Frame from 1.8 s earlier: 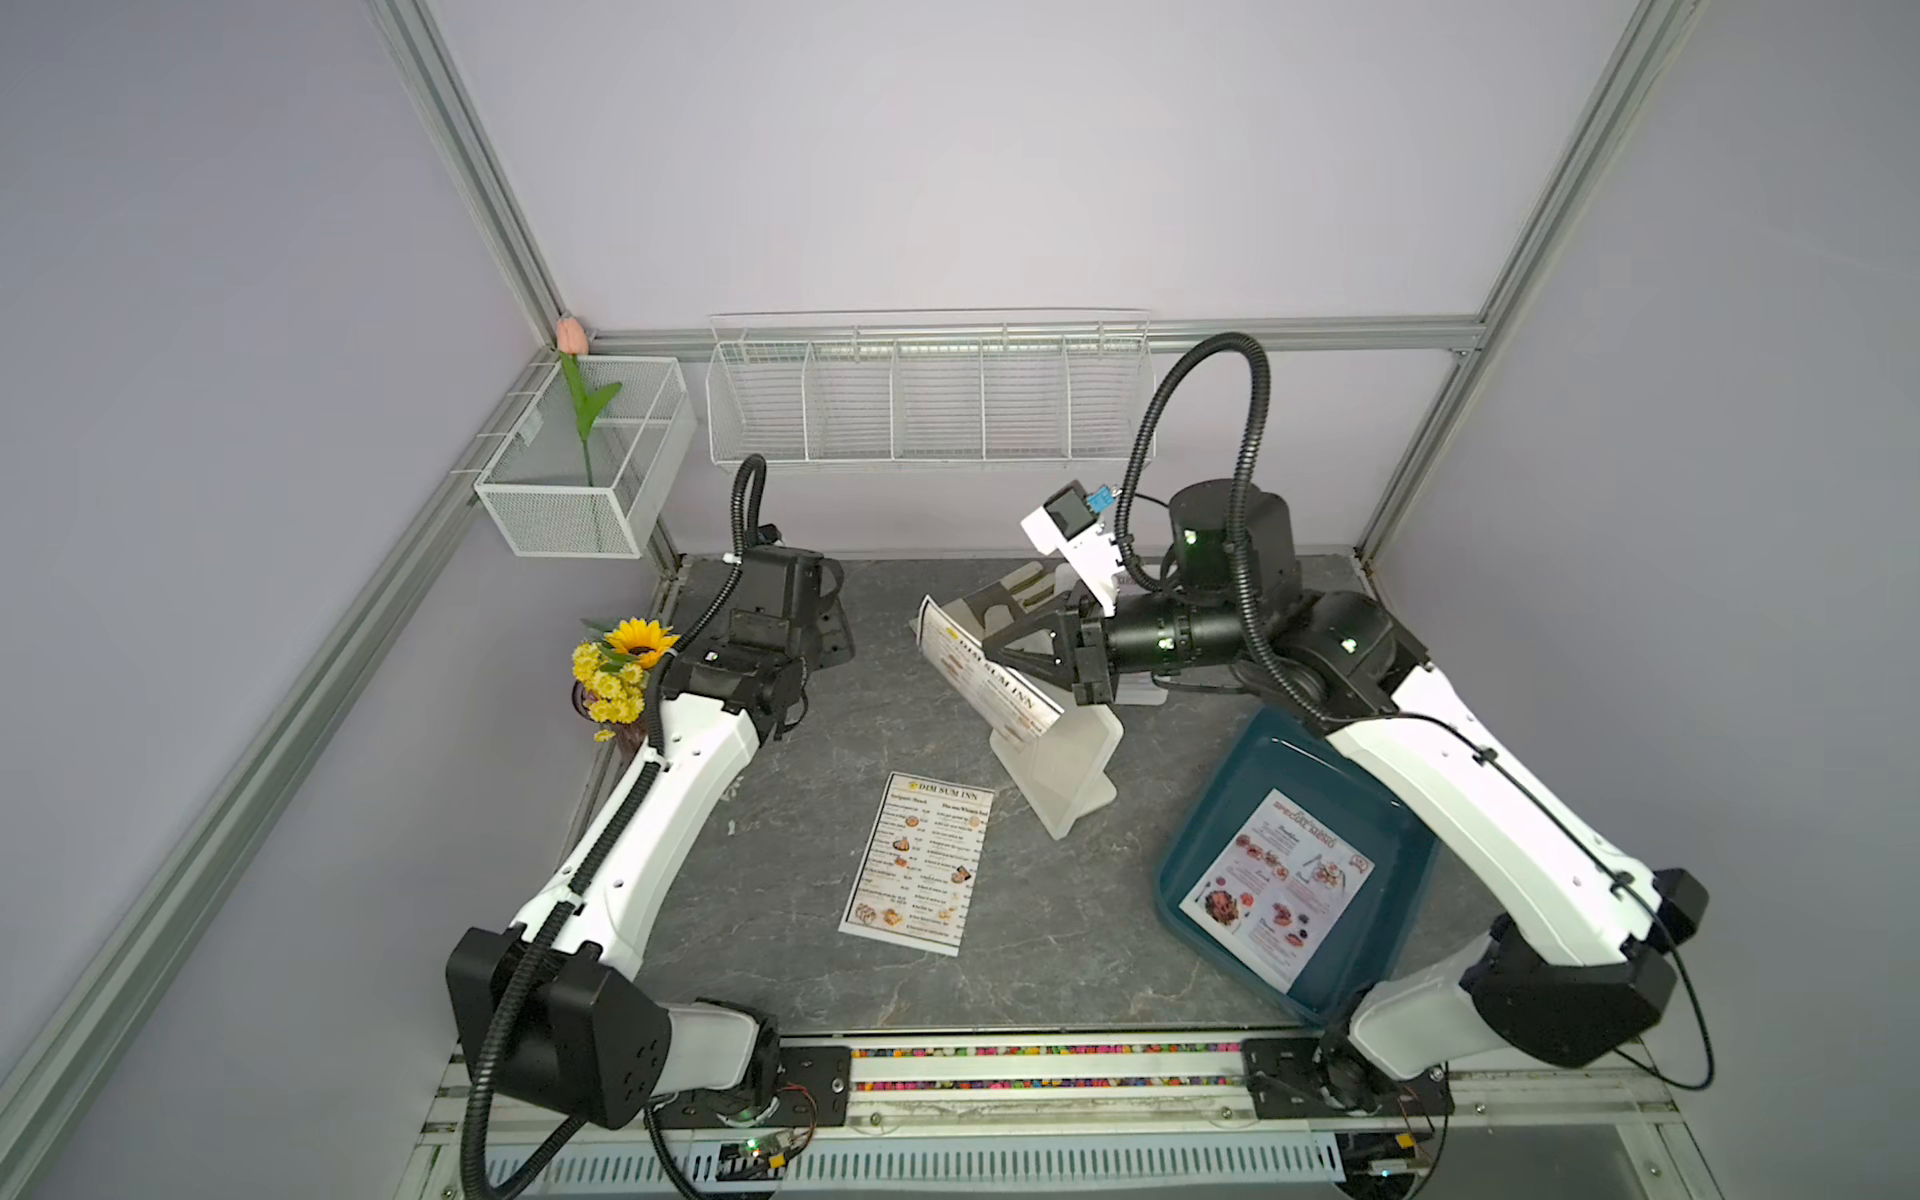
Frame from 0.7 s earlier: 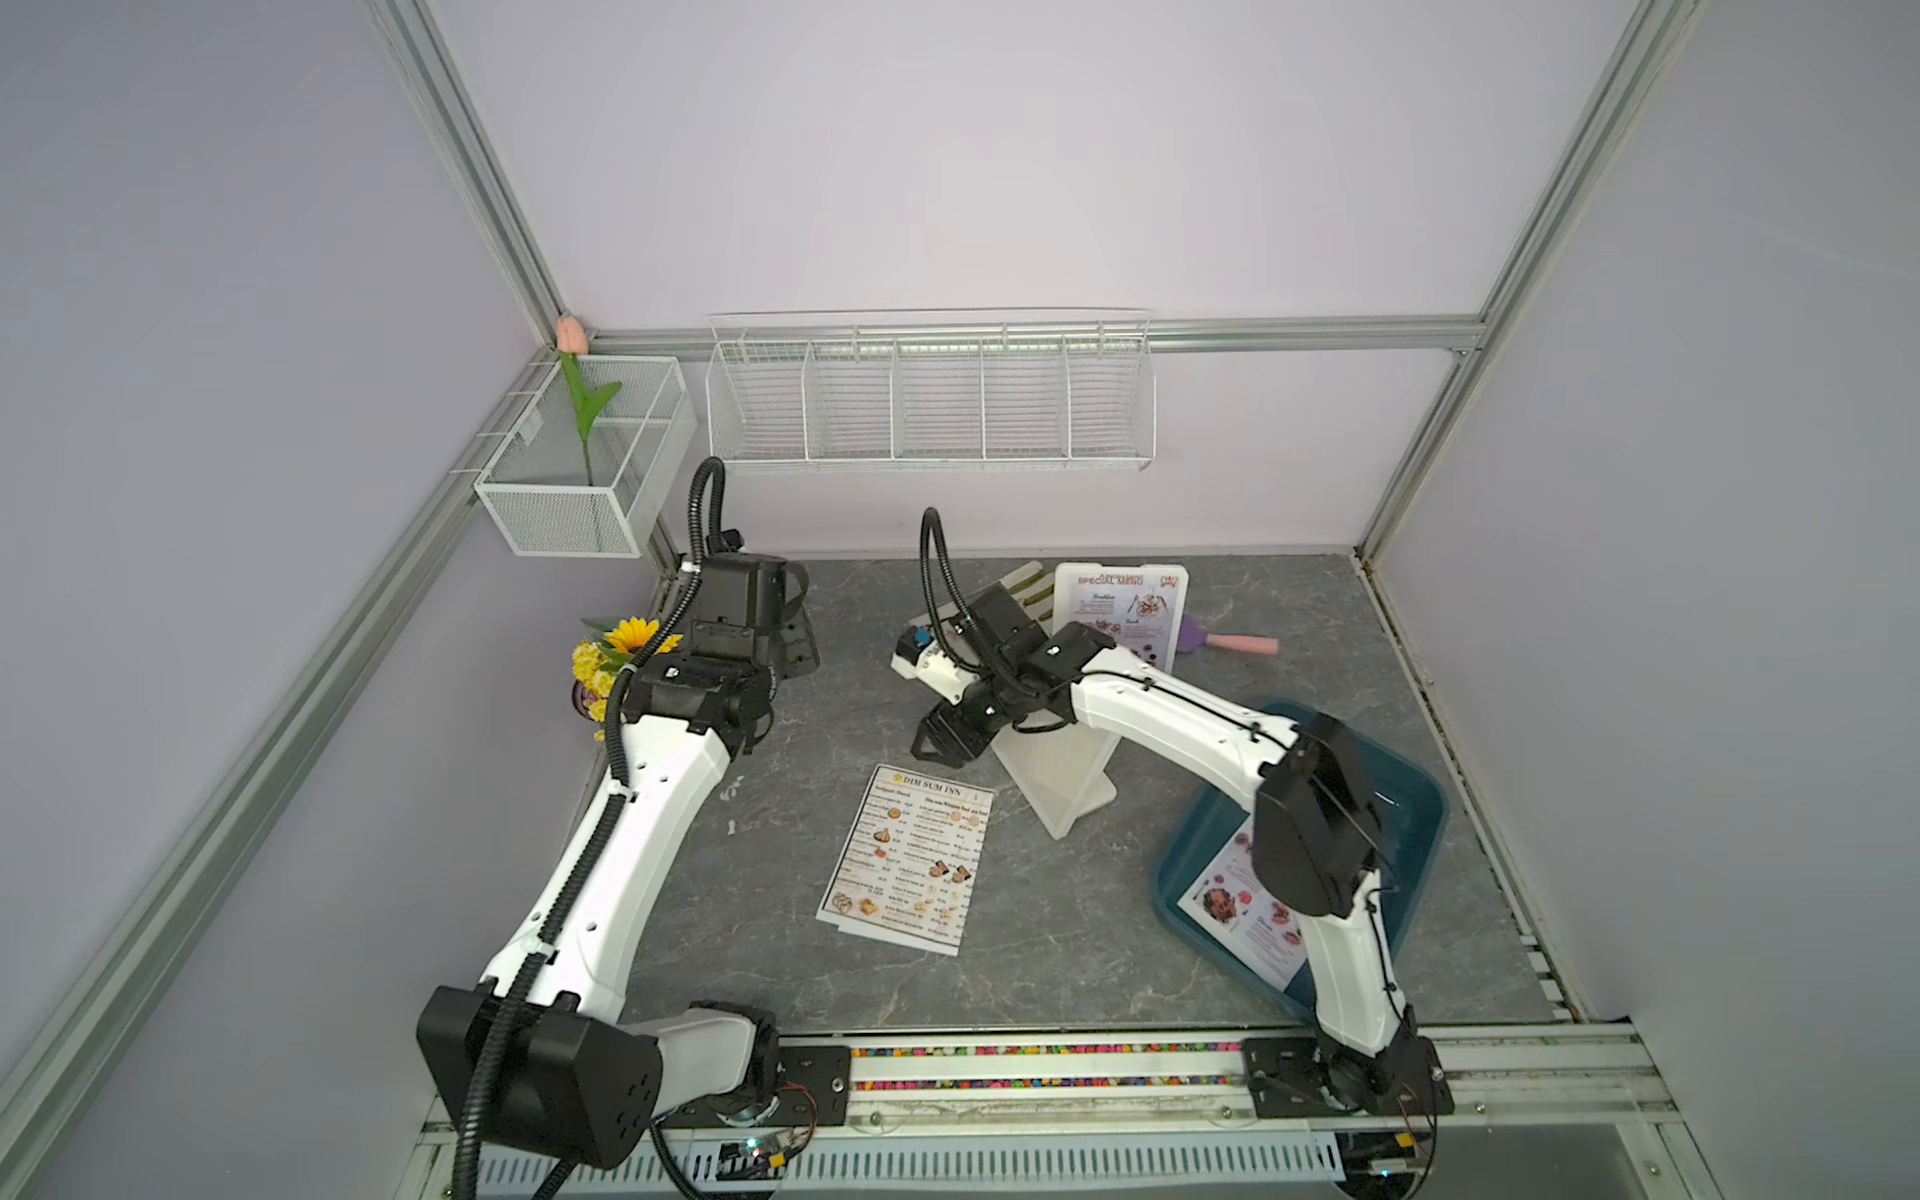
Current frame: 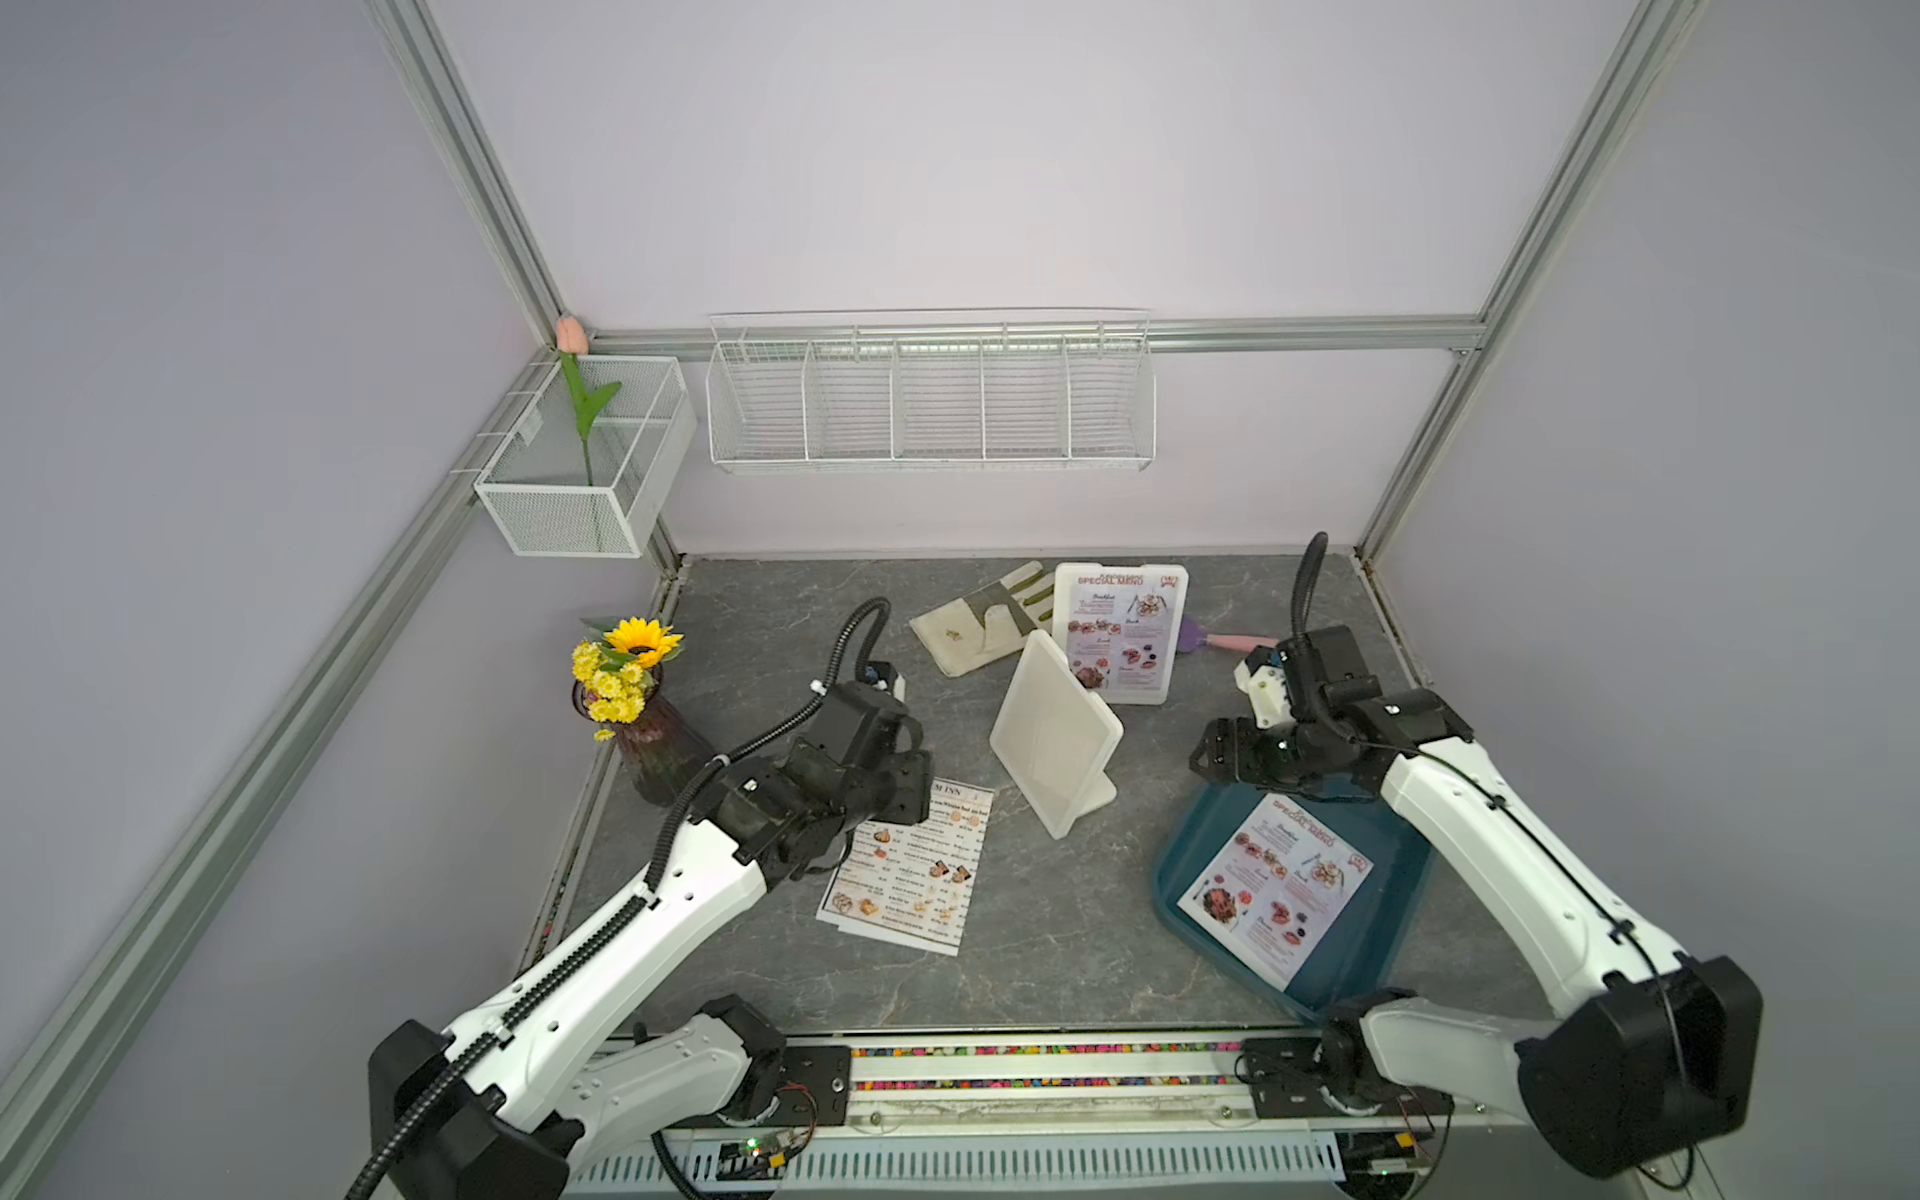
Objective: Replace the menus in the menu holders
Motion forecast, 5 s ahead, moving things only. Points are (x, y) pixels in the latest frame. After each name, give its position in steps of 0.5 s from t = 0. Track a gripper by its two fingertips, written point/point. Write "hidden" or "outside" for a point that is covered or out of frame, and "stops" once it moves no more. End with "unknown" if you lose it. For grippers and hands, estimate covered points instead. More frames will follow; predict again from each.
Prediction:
pink special menu sheet: (1278, 888) (1276, 886) (1276, 881) (1279, 871) (1281, 857) (1281, 851) (1281, 846) (1281, 846) (1266, 843) (1239, 849) (1233, 849)
teal plastic tray: (1296, 864) (1296, 864) (1299, 860) (1306, 850) (1307, 835) (1300, 822) stops
robot's left gripper: (878, 768)/(930, 773) (992, 830)/(1043, 851) (1128, 828)/(1180, 861) (1158, 847)/(1207, 882) (1170, 867)/(1216, 901) (1180, 849)/(1230, 888) (1177, 797)/(1232, 829) (1185, 791)/(1239, 821) (1172, 763)/(1224, 789) (1166, 779)/(1212, 803) (1178, 774)/(1209, 790)
robot's right gripper: (1192, 765)/(1246, 773) (1253, 797)/(1321, 834) (1300, 821)/(1363, 876) (1293, 762)/(1356, 804) (1232, 689)/(1295, 711) (1267, 742)/(1328, 769) (1272, 770)/(1332, 801) (1276, 777)/(1336, 809) (1253, 769)/(1309, 803) (1225, 777)/(1278, 810) (1225, 780)/(1276, 817)

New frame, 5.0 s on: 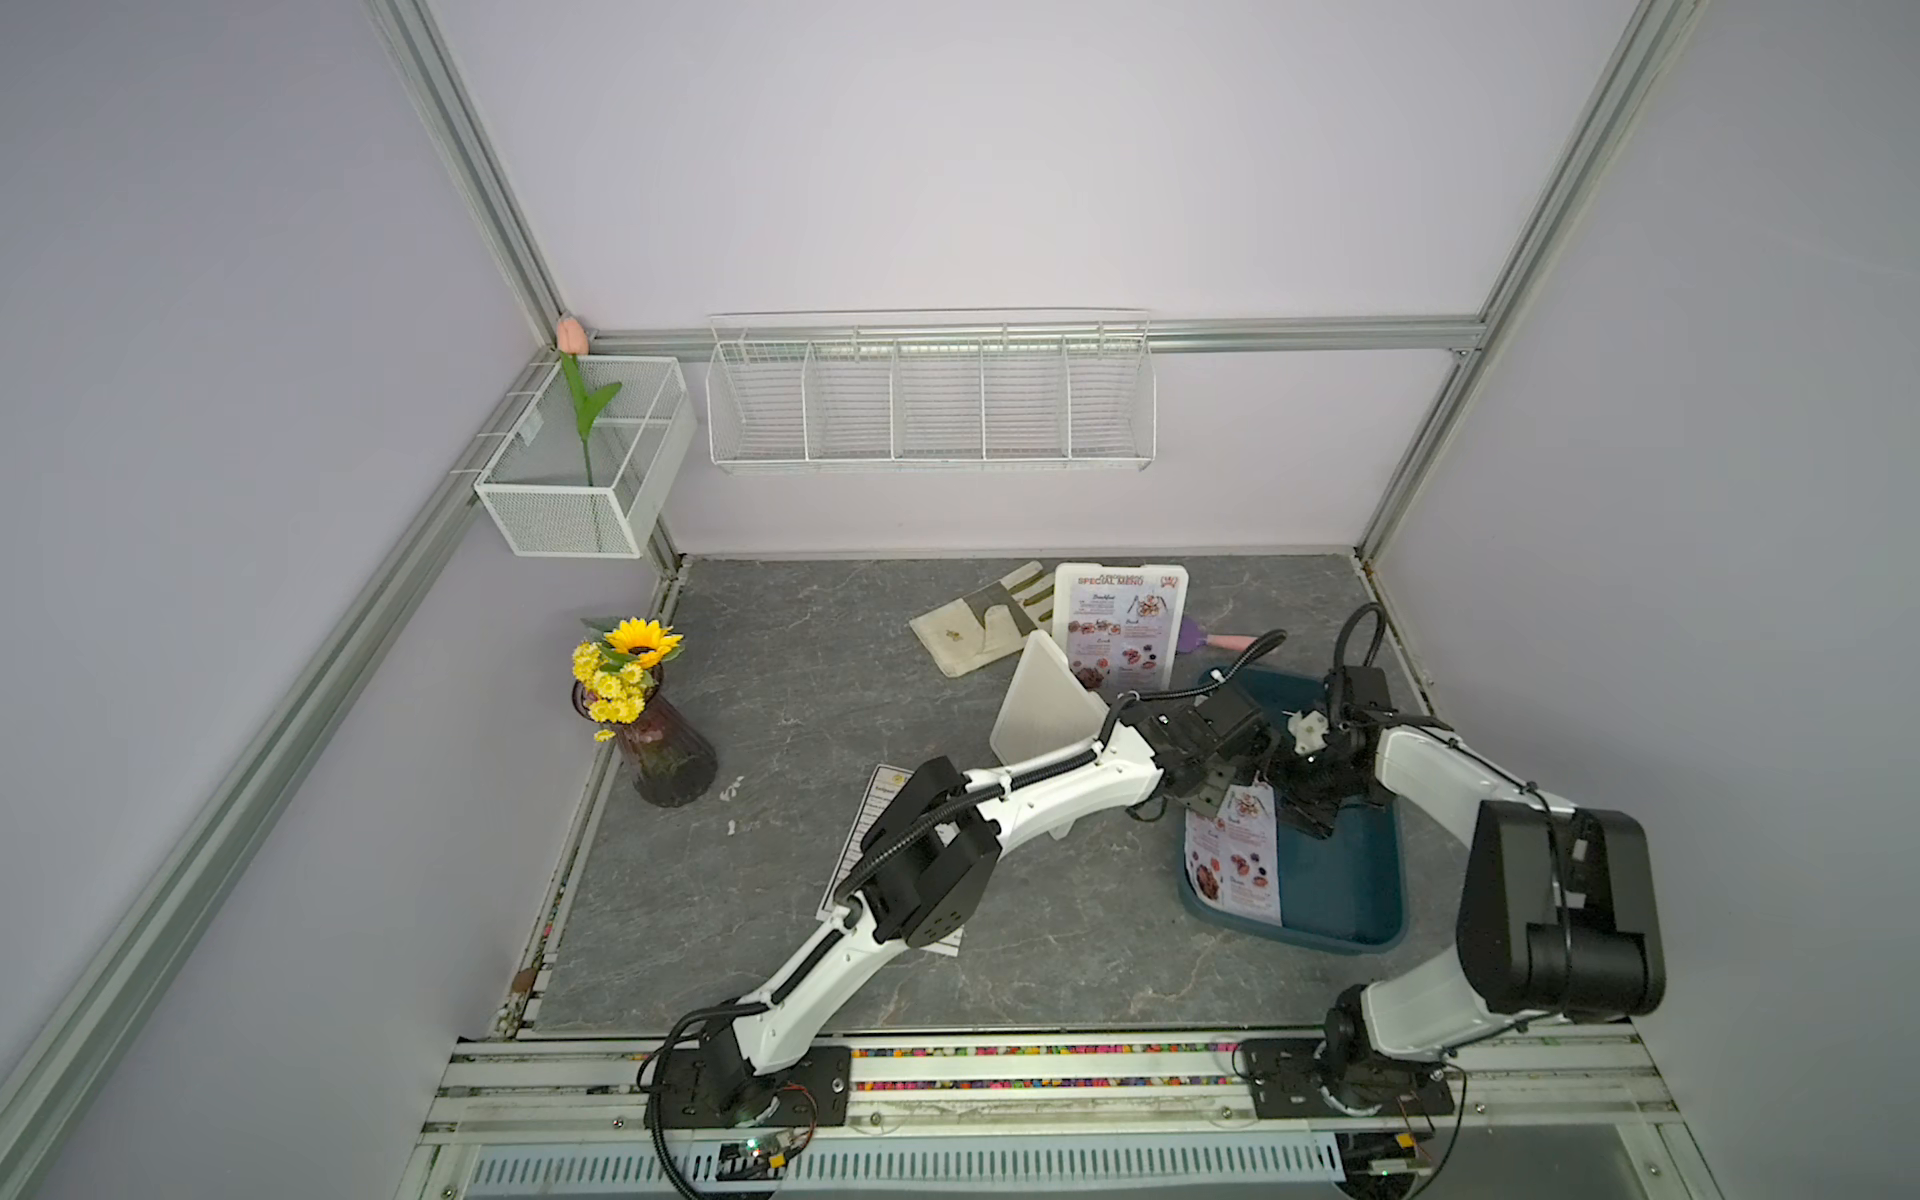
pink special menu sheet: (1233, 849) (1227, 840) (1233, 834) (1226, 829) (1218, 814) (1210, 722) (1192, 650) (1181, 640) (1173, 647) (1159, 650) (1160, 637)
robot's left gripper: (1178, 774)/(1209, 790) (1177, 772)/(1192, 780) (1183, 770)/(1195, 776) (1188, 760)/(1200, 766) (1199, 759)/(1200, 760) (1231, 679)/(1232, 679) (1197, 610)/(1197, 611) (1196, 622)/(1196, 622) (1175, 609)/(1176, 610) (1132, 596)/(1133, 596) (1123, 595)/(1124, 595)
robot's right gripper: (1225, 780)/(1276, 817) (1254, 786)/(1305, 828) (1279, 790)/(1332, 833) (1286, 792)/(1342, 836) (1288, 785)/(1344, 828) (1295, 661)/(1344, 690) (1225, 622)/(1242, 606) (1187, 657)/(1196, 627) (1205, 661)/(1203, 627) (1208, 652)/(1207, 634) (1208, 626)/(1208, 624)

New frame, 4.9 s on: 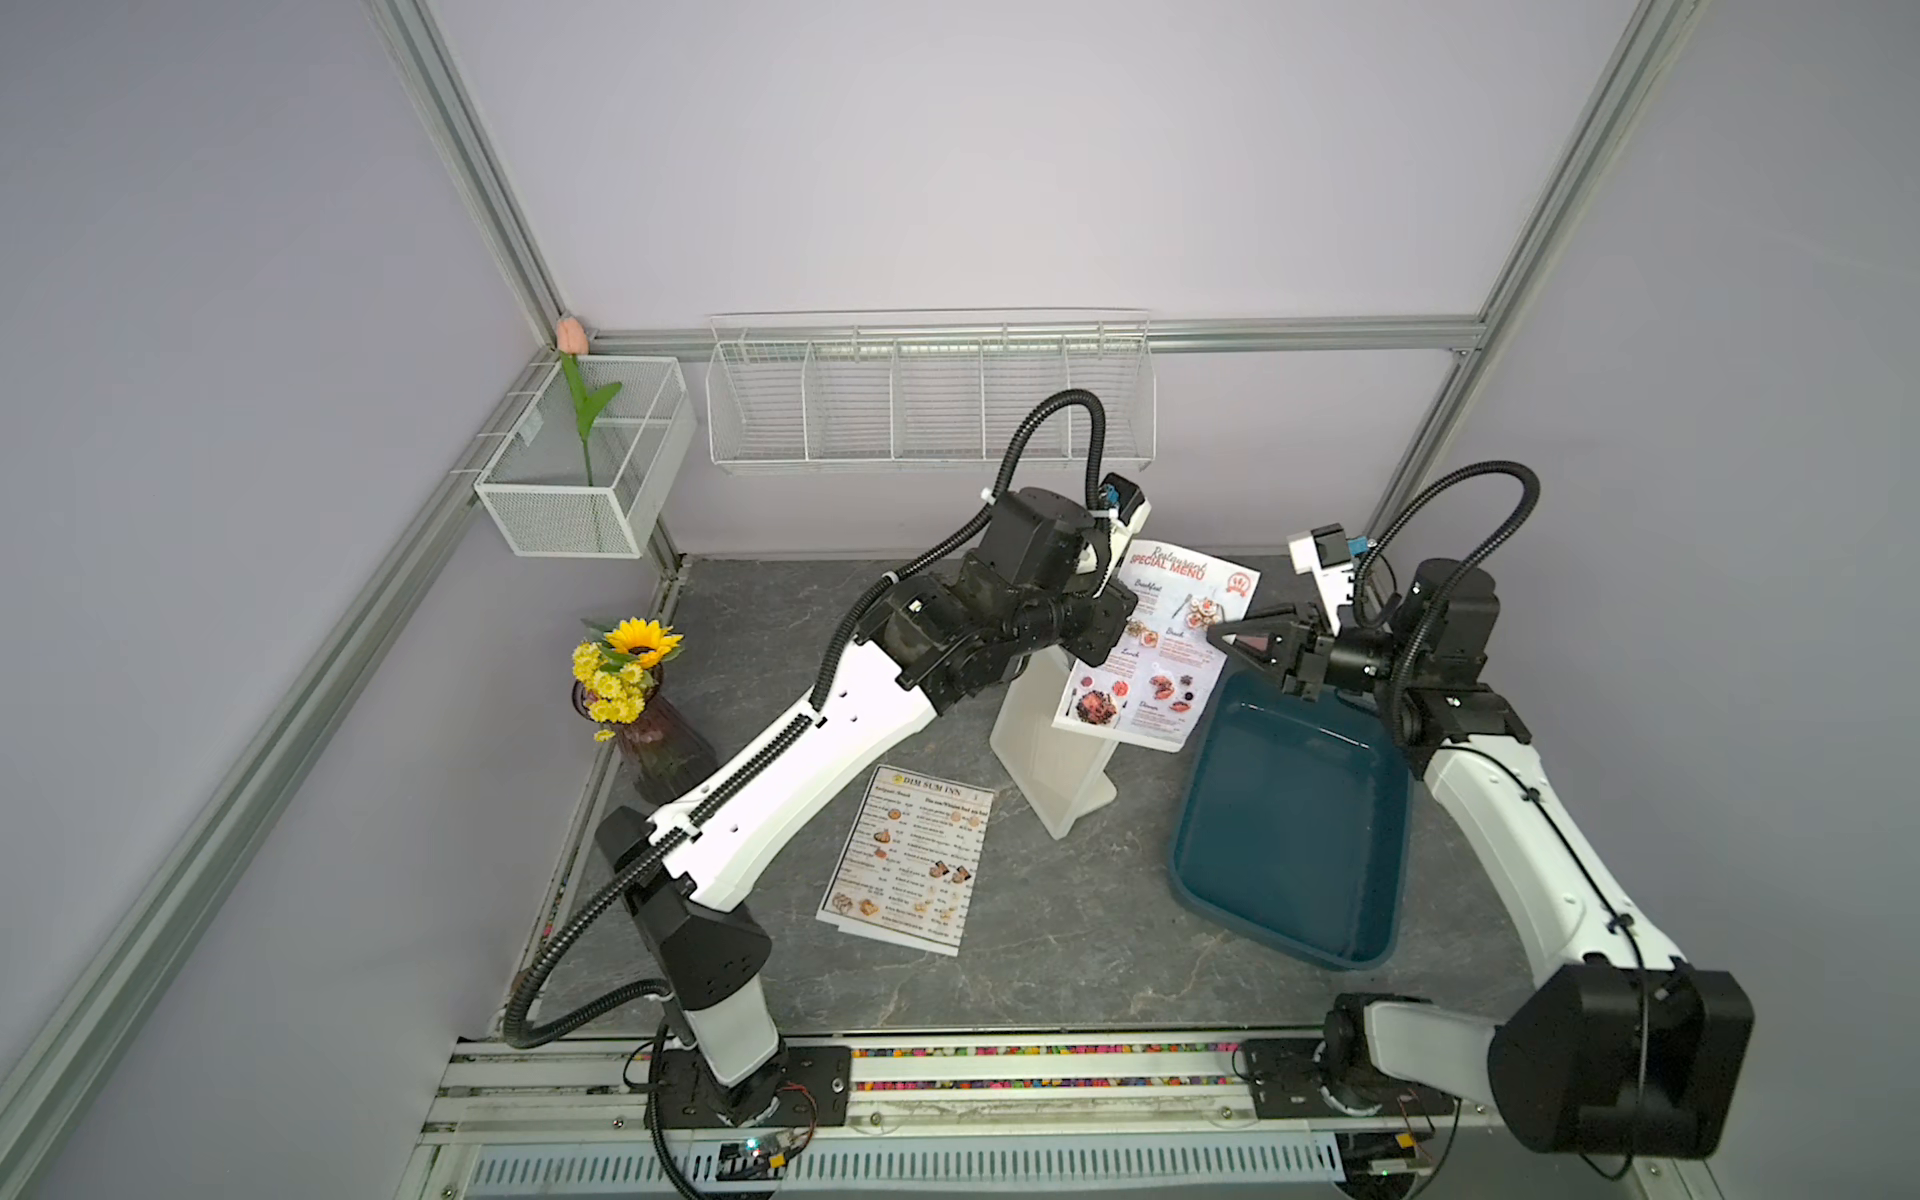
pink special menu sheet: (1155, 645) (1174, 614) (1188, 590) (1165, 603) (1142, 617) (1144, 623) (1146, 628) (1154, 632) (1153, 641) (1154, 642) (1134, 650)
robot's left gripper: (1123, 592)/(1123, 593) (1093, 578)/(1135, 600) (949, 651)/(994, 658) (975, 682)/(1012, 688) (994, 669)/(1036, 678) (989, 662)/(1034, 673) stops
robot's right gripper: (1206, 634)/(1207, 628) (1209, 611)/(1209, 611) (1218, 576)/(1219, 576) (1157, 595)/(1158, 595) (1165, 595)/(1167, 595) (1174, 593)/(1176, 593) (1166, 605)/(1168, 605) (1181, 608)/(1182, 608) (1177, 616)/(1179, 615) (1185, 614)/(1187, 614) (1154, 617)/(1155, 617)

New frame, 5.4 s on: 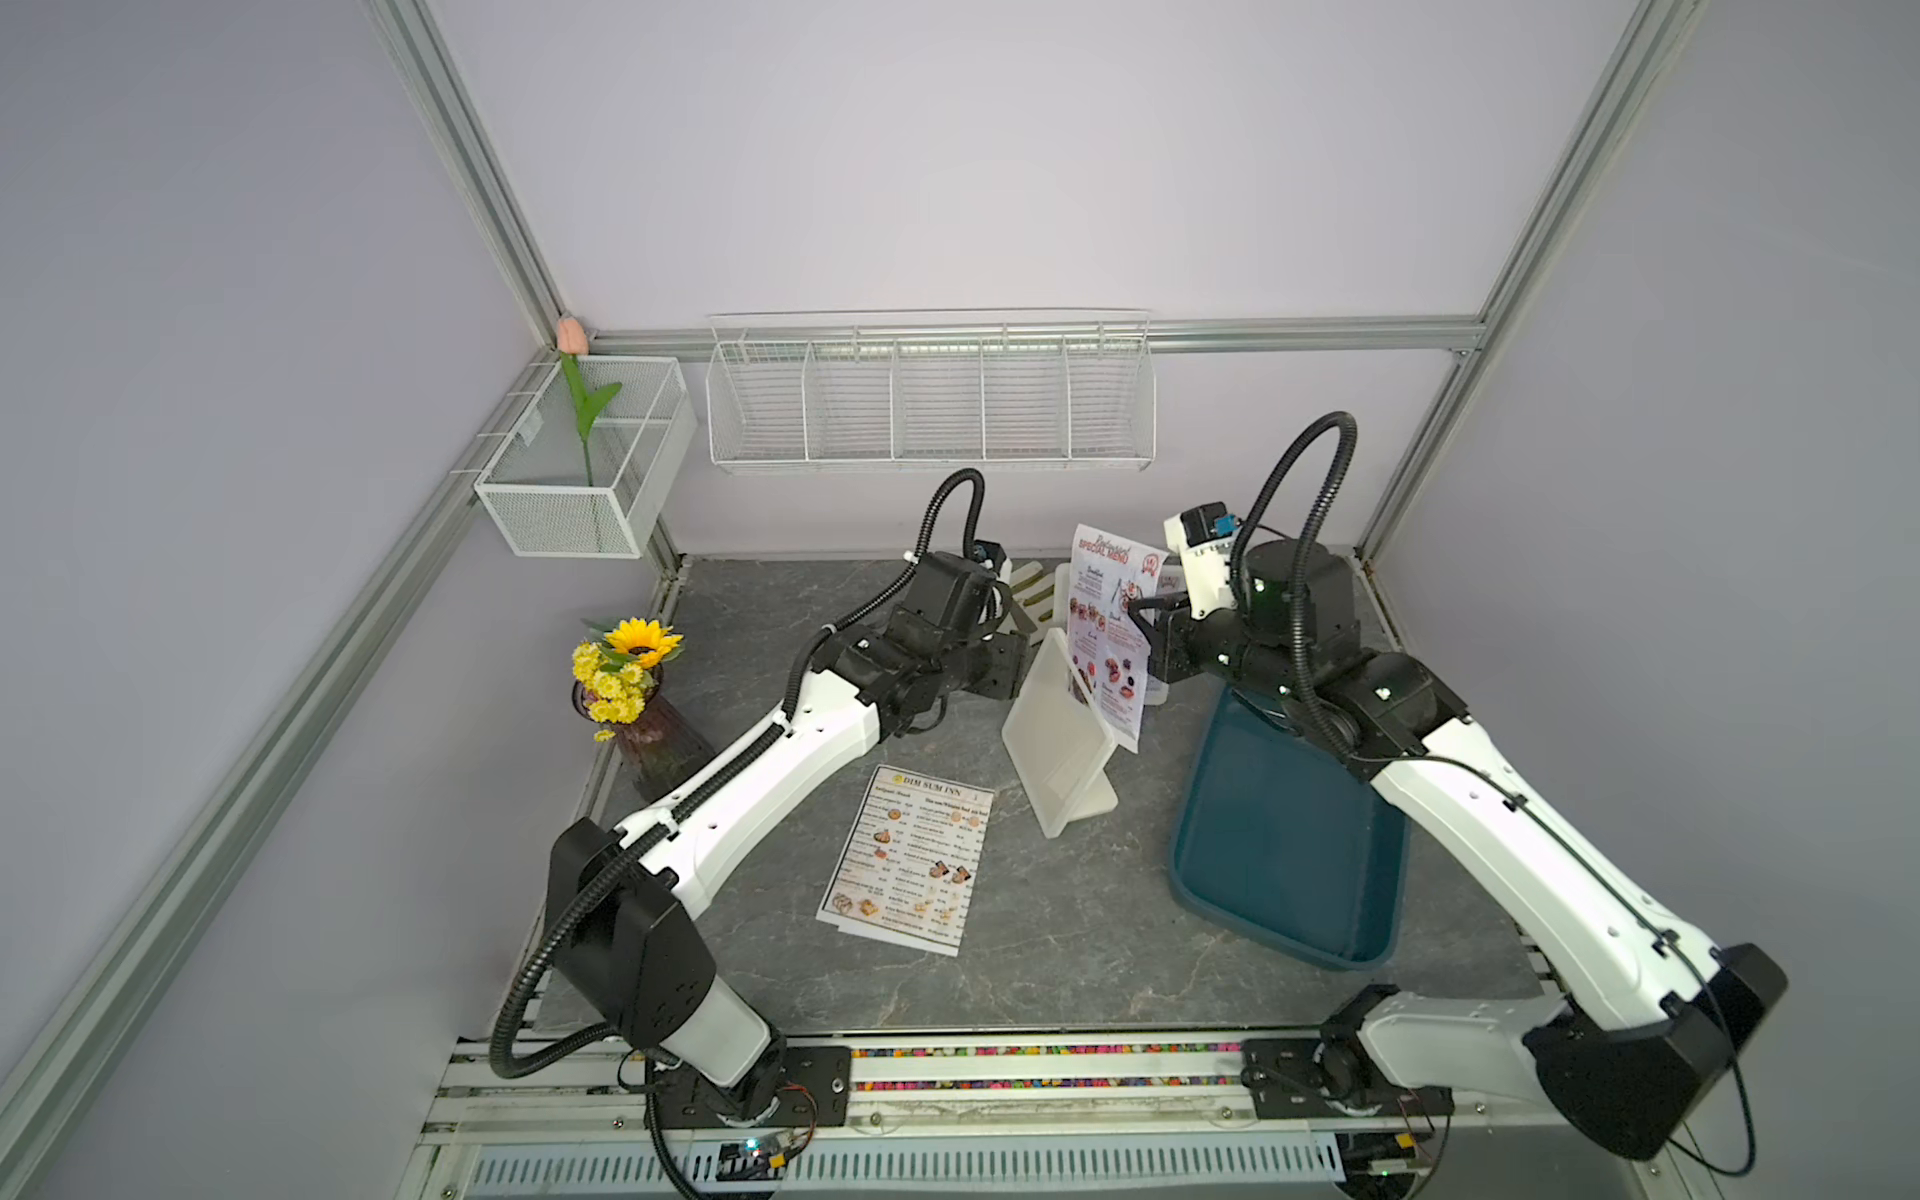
pink special menu sheet: (1110, 633) (1100, 620) (1098, 614) (1097, 625) (1092, 636) (1090, 655) (1089, 674) (1086, 675) (1089, 675) (1085, 680) (1073, 699)
robot's right gripper: (1130, 607)/(1131, 607) (1112, 613)/(1114, 613) (1119, 599)/(1120, 598) (1115, 621)/(1121, 618) (1111, 641)/(1115, 639) (1111, 659)/(1119, 656) (1118, 691)/(1141, 680) (1153, 630)/(1198, 622) (1131, 623)/(1158, 620) (1130, 631)/(1136, 630) (1105, 659)/(1112, 658)

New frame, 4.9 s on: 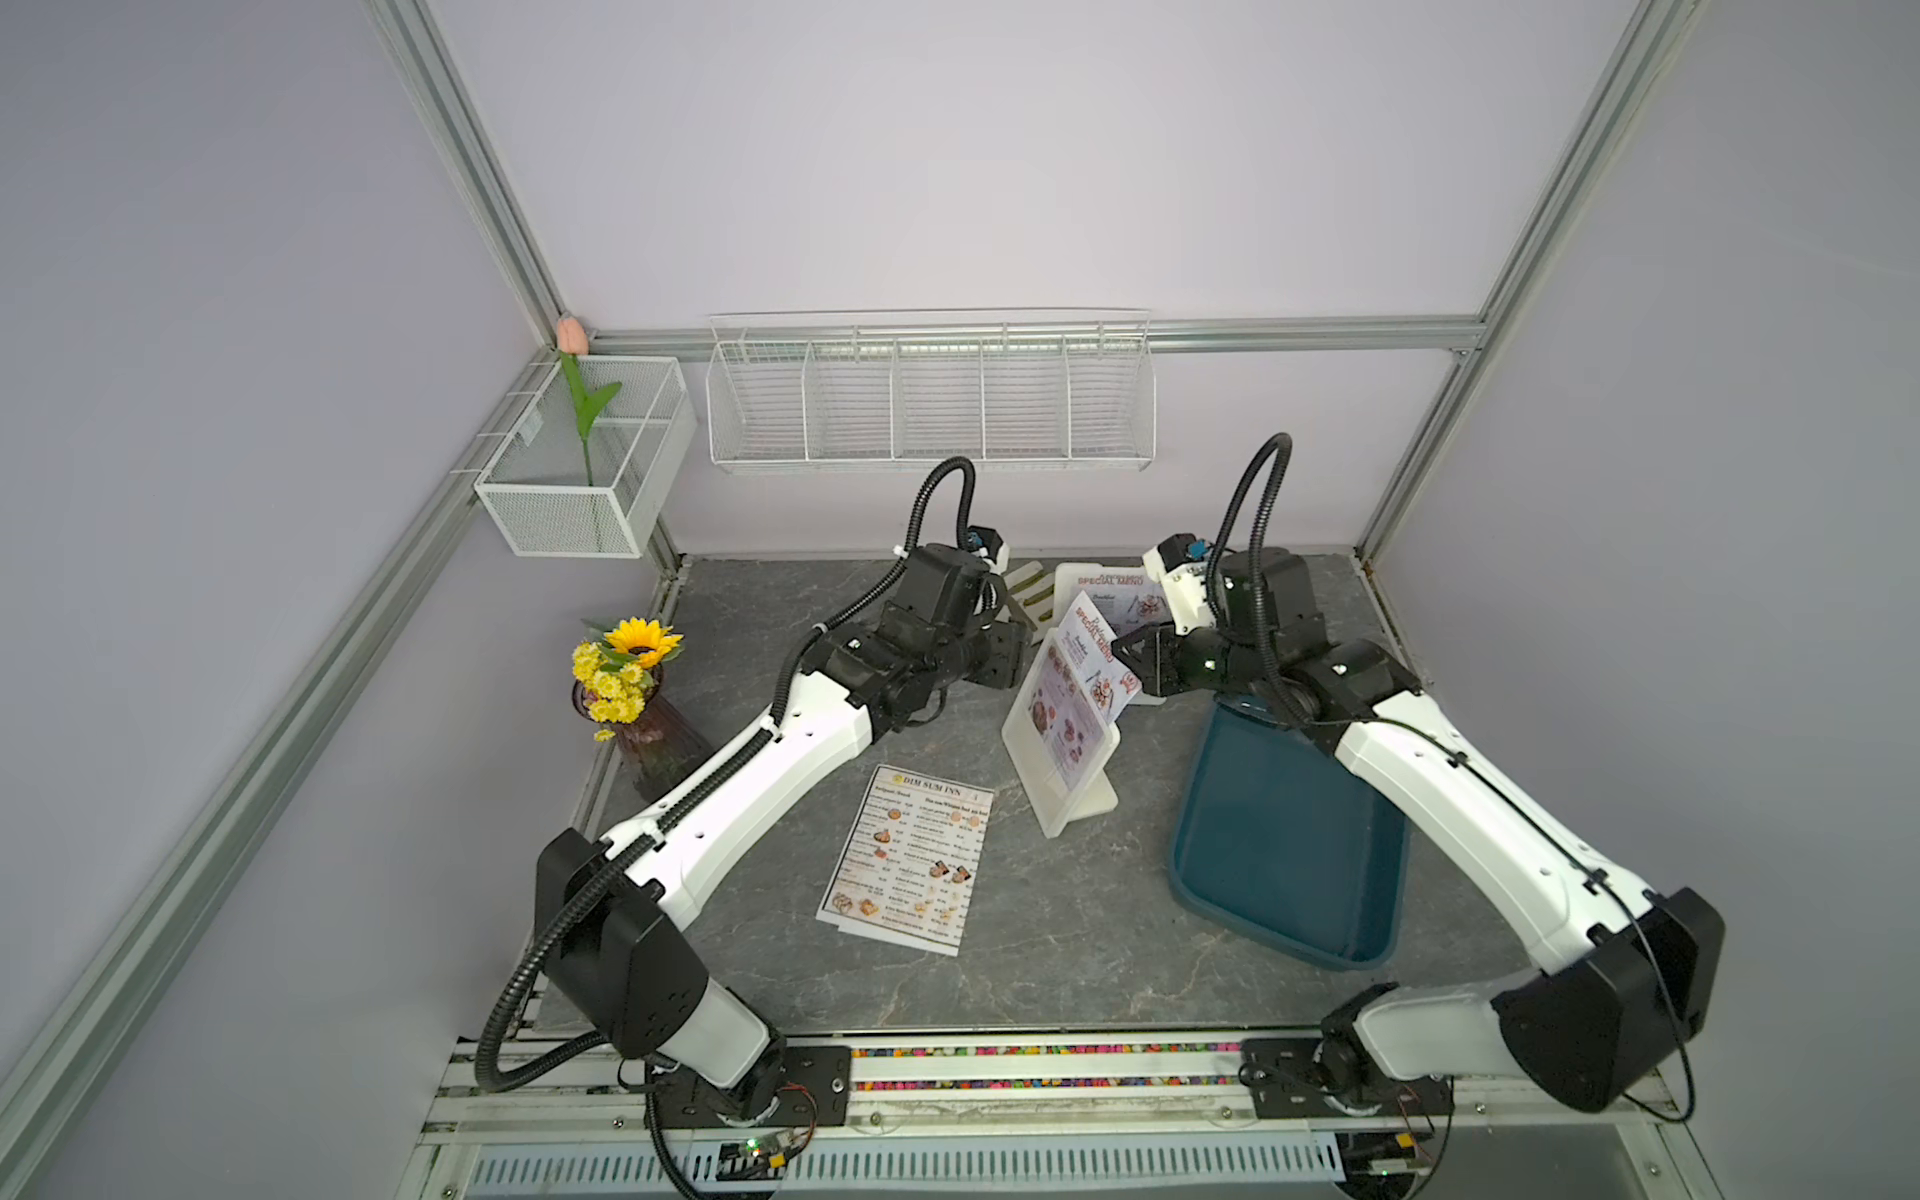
pink special menu sheet: (1077, 693) (1064, 717) (1062, 723) (1062, 723) (1059, 729) (1056, 732) stops
robot's right gripper: (1112, 649)/(1118, 647) (1091, 682)/(1101, 679) (1093, 656)/(1102, 654) (1094, 659)/(1095, 659) (1086, 669)/(1087, 668) (1079, 675)/(1080, 675) (1069, 677)/(1076, 675) (1084, 672)/(1119, 662) (1107, 744)/(1154, 734) (1092, 732)/(1114, 726) (1080, 718)/(1088, 714)

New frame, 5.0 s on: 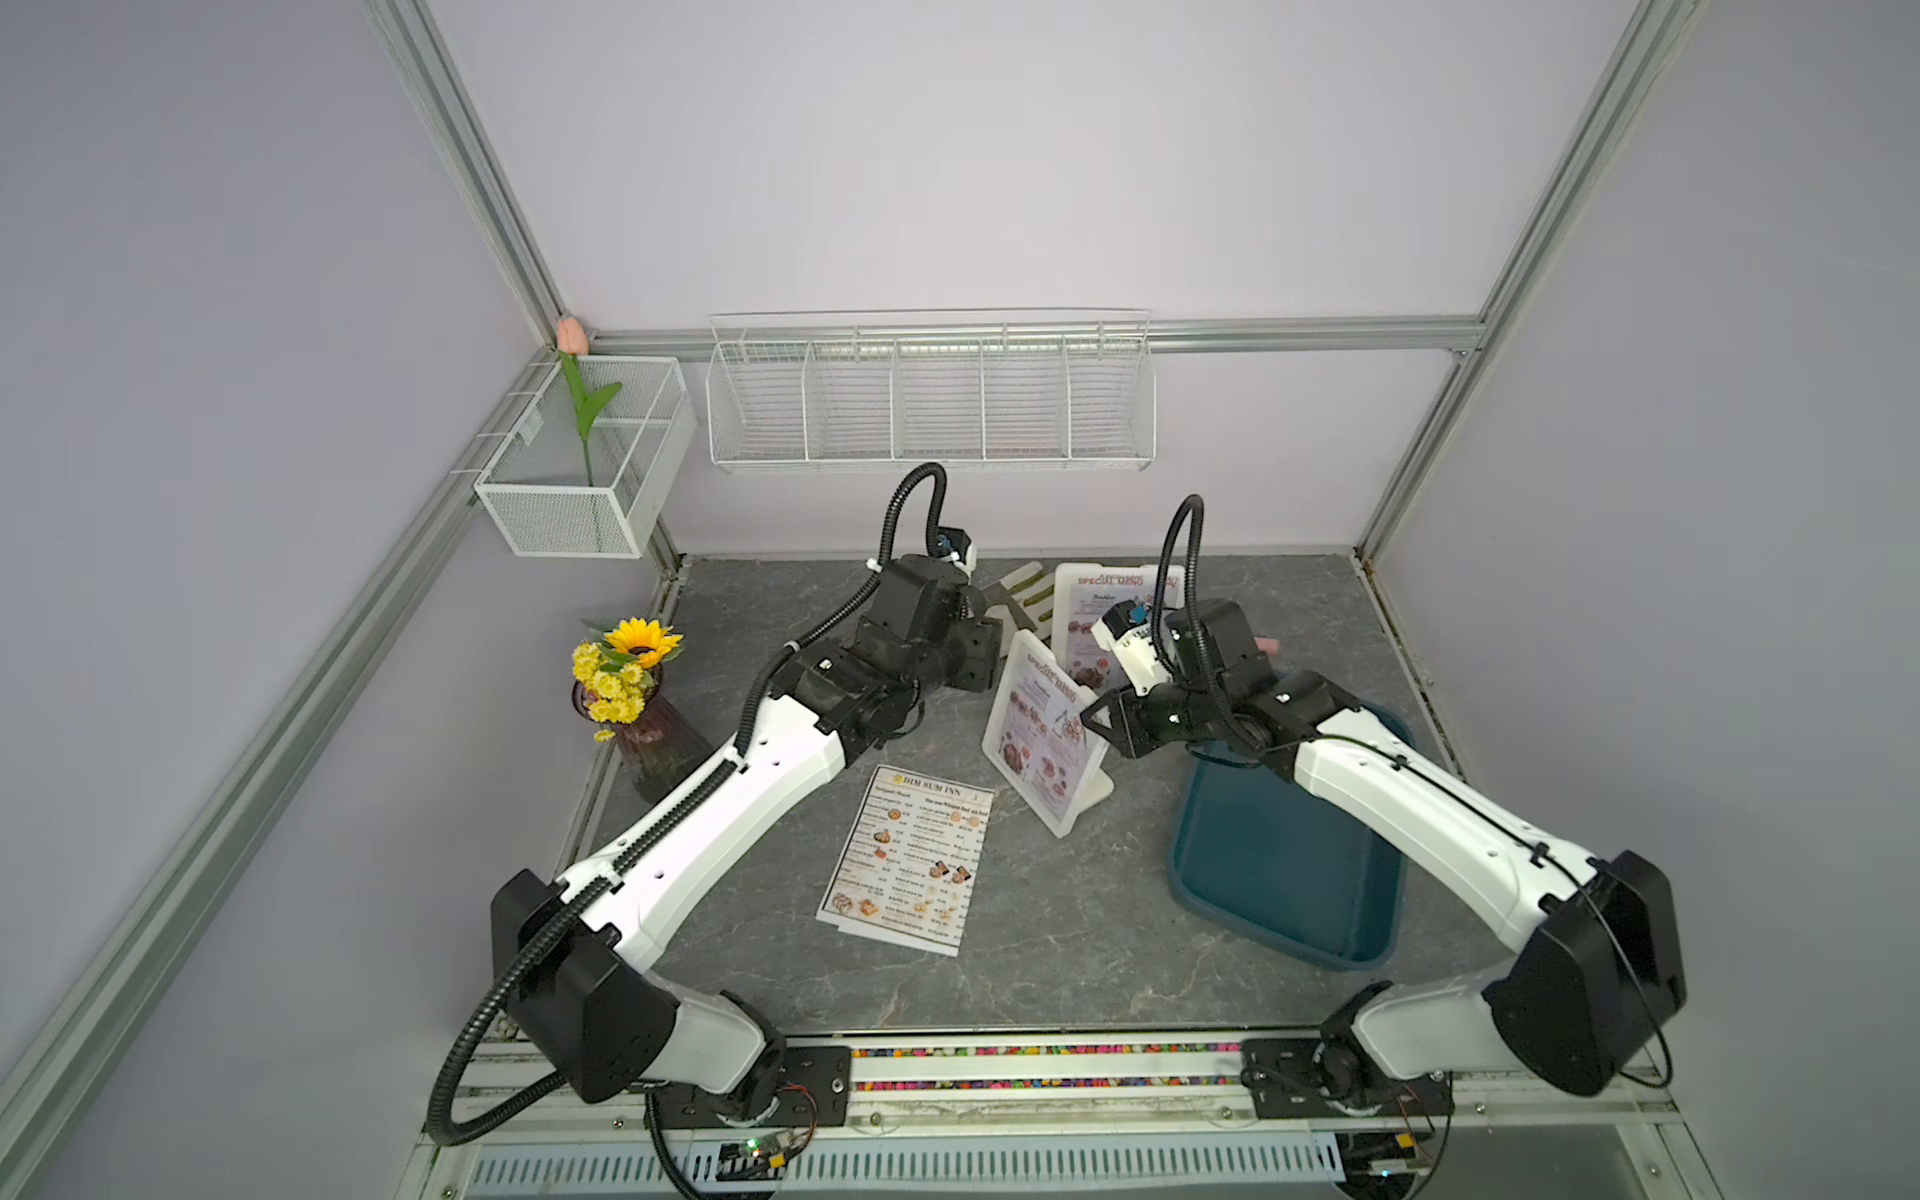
pink special menu sheet: (1044, 735) (1017, 741) (1017, 741) (1017, 741) (1012, 736) (1011, 735) (1013, 733) (1021, 724) (1029, 717) (1024, 715) (1004, 709)
white menu holder: (1047, 738) (1020, 741) (1020, 741) (1020, 741) (1015, 739) (1014, 738) (1016, 736) (1023, 727) (1029, 720) (1024, 718) (1004, 710)
robot's right gripper: (1082, 719)/(1090, 715) (1041, 709)/(1054, 700) (1083, 712)/(1118, 688) (1098, 751)/(1112, 748) (1062, 731)/(1078, 730) (1079, 747)/(1129, 735) (1037, 780)/(1092, 763) (1073, 720)/(1130, 703) (1089, 721)/(1142, 708) (1076, 715)/(1095, 712) (1057, 696)/(1069, 693)

